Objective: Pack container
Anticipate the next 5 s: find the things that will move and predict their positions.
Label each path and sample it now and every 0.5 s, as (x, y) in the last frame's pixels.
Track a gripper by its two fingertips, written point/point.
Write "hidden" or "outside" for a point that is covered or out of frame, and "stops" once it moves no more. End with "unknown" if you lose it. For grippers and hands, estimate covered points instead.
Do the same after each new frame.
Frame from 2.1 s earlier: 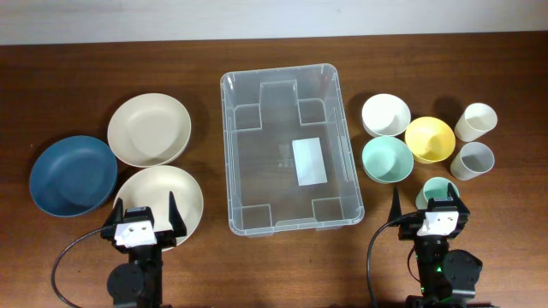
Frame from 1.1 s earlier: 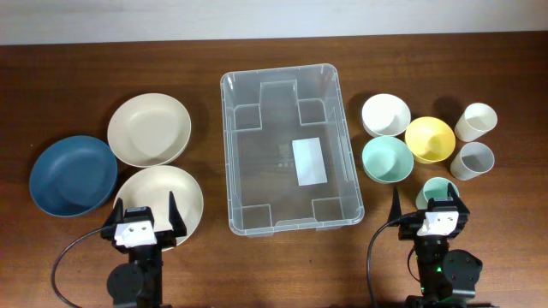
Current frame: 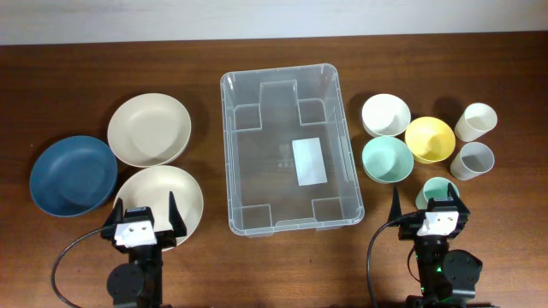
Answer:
robot's right gripper: (397, 187)/(444, 186) (397, 187)/(444, 186) (397, 187)/(444, 186) (396, 186)/(444, 184) (390, 188)/(437, 184) (404, 183)/(450, 187) (415, 173)/(459, 183) (414, 166)/(457, 174) (438, 174)/(471, 189) (441, 176)/(483, 202) (446, 165)/(492, 185)

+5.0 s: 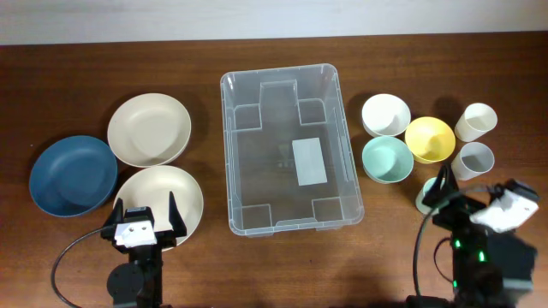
robot's left gripper: (122, 199)/(170, 194) (122, 199)/(170, 194) (122, 199)/(170, 194) (122, 199)/(170, 194) (122, 199)/(170, 194) (121, 199)/(169, 193) (83, 196)/(139, 182) (98, 149)/(154, 145) (34, 191)/(72, 153) (28, 237)/(39, 195) (47, 227)/(57, 189)
robot's right gripper: (446, 165)/(492, 185) (422, 191)/(465, 207) (405, 196)/(446, 207) (403, 180)/(449, 183) (393, 200)/(437, 204) (387, 220)/(429, 223) stops

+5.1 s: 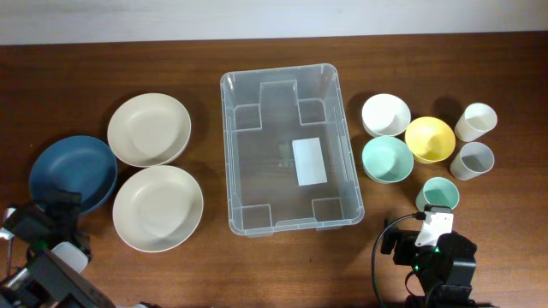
dark blue plate: (74, 175) (67, 171) (60, 166) (54, 161) (131, 116) (253, 70) (269, 103) (285, 135) (283, 134) stops
robot's left gripper: (52, 228)/(61, 191) (55, 222)/(61, 197) (55, 210)/(56, 207) (37, 199)/(37, 199) (56, 101)/(56, 100) (209, 67)/(210, 67) (256, 98)/(256, 98) (239, 80)/(268, 85) (119, 72)/(166, 61) (74, 134)/(107, 107) (109, 153)/(134, 132)

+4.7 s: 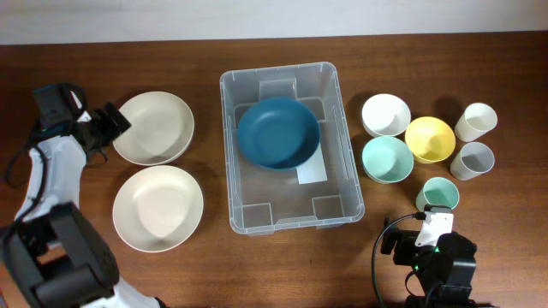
beige plate: (152, 128) (153, 127) (159, 108) (192, 66) (248, 104) (281, 127) (280, 130) stops
robot's left gripper: (91, 144)/(122, 119) (118, 149)/(130, 139) (118, 132)/(118, 132) (175, 76)/(175, 76) (242, 105)/(243, 105) (228, 103)/(262, 103) (157, 130)/(199, 114) (92, 158)/(130, 127) (88, 196)/(121, 170) (110, 224)/(142, 199) (124, 223)/(140, 209)

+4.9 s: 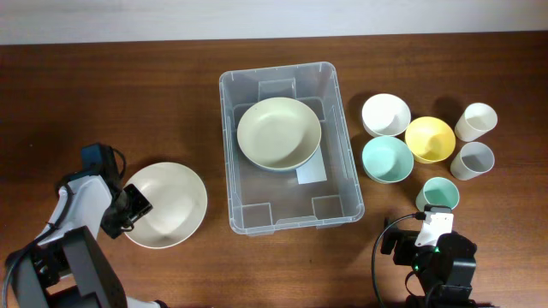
cream plate: (164, 205) (161, 180) (152, 98) (265, 110) (271, 119) (277, 127) (280, 131) stops
robot's left gripper: (123, 227)/(142, 211) (131, 206)/(132, 205) (115, 125)/(116, 125) (219, 114)/(220, 114) (228, 111)/(229, 111) (231, 109)/(248, 108) (229, 118)/(246, 118) (215, 112)/(226, 111) (171, 114)/(171, 114) (137, 195)/(137, 195) (149, 185)/(149, 185)

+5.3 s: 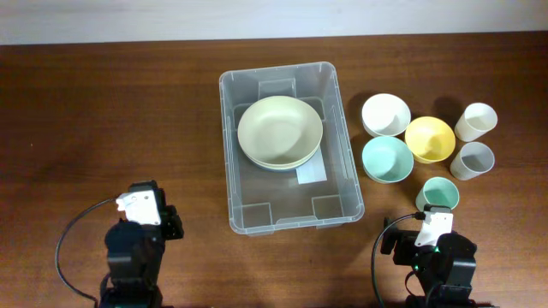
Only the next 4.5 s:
robot's left gripper: (162, 191)/(162, 191) (159, 212)/(159, 212) (109, 225)/(158, 211) (119, 253)/(166, 239) stops
robot's right gripper: (387, 220)/(428, 223) (387, 220)/(428, 223) (387, 220)/(428, 223) (387, 220)/(428, 223) (390, 212)/(432, 215) (415, 173)/(455, 184) (453, 163)/(499, 186) (440, 162)/(482, 188) (469, 191)/(498, 228) (451, 206)/(461, 216)

